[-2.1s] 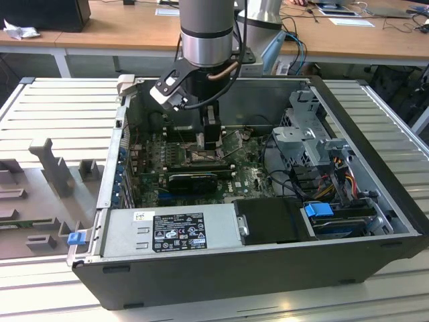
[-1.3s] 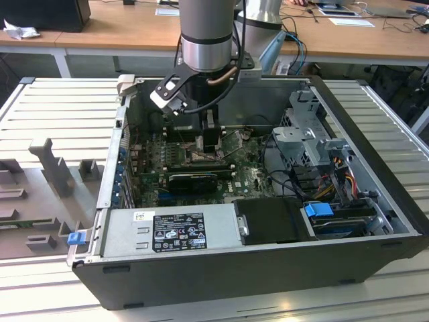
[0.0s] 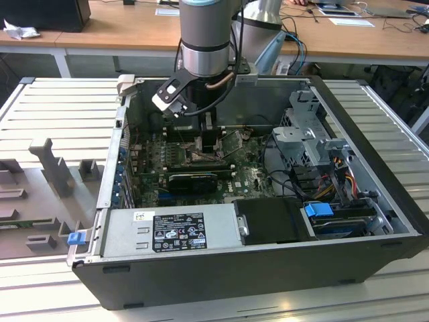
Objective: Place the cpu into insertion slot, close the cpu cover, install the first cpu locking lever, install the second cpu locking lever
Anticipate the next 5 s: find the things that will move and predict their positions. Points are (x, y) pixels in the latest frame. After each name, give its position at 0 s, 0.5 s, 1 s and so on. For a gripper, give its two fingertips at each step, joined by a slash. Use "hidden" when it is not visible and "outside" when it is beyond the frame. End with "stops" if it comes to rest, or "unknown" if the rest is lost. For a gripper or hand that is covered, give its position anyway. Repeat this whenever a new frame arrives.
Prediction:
silver cpu chip: (207, 144) (207, 146) (206, 148) (205, 149) (205, 150) stops
gripper: (207, 152)/(206, 138) (207, 153)/(205, 139) (206, 155)/(204, 142) (206, 156)/(204, 142) (205, 158)/(203, 144) (205, 159)/(203, 145) (203, 159)/(202, 146) stops

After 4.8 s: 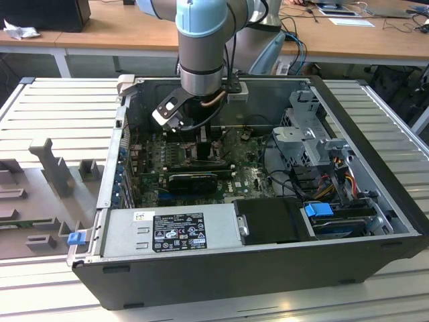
gripper: (202, 161)/(201, 147) (202, 160)/(201, 144) (202, 157)/(201, 144) (202, 151)/(202, 148) (202, 148)/(202, 147) (202, 146)/(202, 146) (206, 147)/(206, 147) (207, 147)/(207, 147) (207, 146)/(207, 146) stops

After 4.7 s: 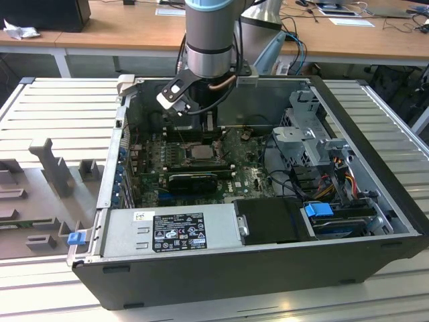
gripper: (207, 144)/(207, 144) (209, 144)/(209, 143) (210, 143)/(210, 143) (211, 141)/(211, 141) (211, 139)/(211, 139) (213, 139)/(213, 138) (214, 138)/(214, 137) (215, 136)/(215, 135) (216, 134)/(216, 134) (218, 133)/(218, 132) (223, 132)/(223, 132)

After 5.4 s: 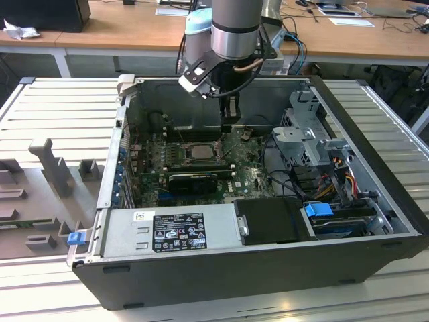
gripper: (225, 132)/(225, 132) (230, 132)/(230, 132) (236, 132)/(236, 132) (241, 132)/(241, 132) (246, 132)/(246, 132) (247, 134)/(246, 134) (246, 138)/(246, 138) (242, 139)/(242, 139) (240, 140)/(240, 139) (237, 140)/(237, 139) (235, 140)/(235, 140)

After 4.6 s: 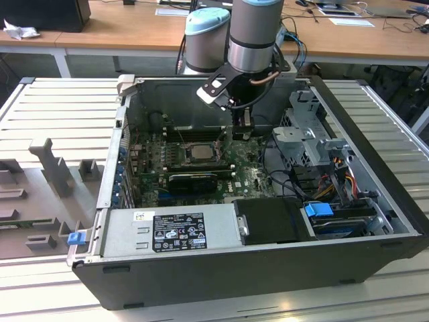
metal cpu cover frame: (225, 142) (223, 141) (222, 140) (221, 140) (219, 140) (219, 140) (208, 147) (202, 151) stops
gripper: (237, 140)/(237, 139) (235, 140)/(235, 140) (233, 140)/(233, 140) (231, 140)/(230, 140) (228, 140)/(228, 140) (226, 140)/(226, 140) (223, 141)/(223, 141) (221, 145)/(221, 145) (212, 145)/(212, 145) (204, 146)/(204, 146) (201, 146)/(201, 146)

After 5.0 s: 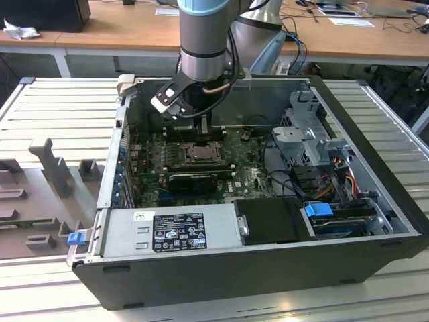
gripper: (201, 146)/(201, 146) (201, 145)/(201, 145) (201, 143)/(201, 143) (201, 140)/(201, 139) (201, 139)/(201, 139) (201, 138)/(201, 138) (201, 137)/(201, 137) (201, 137)/(201, 136) (201, 136)/(201, 136) (201, 134)/(201, 134) (201, 131)/(201, 131)

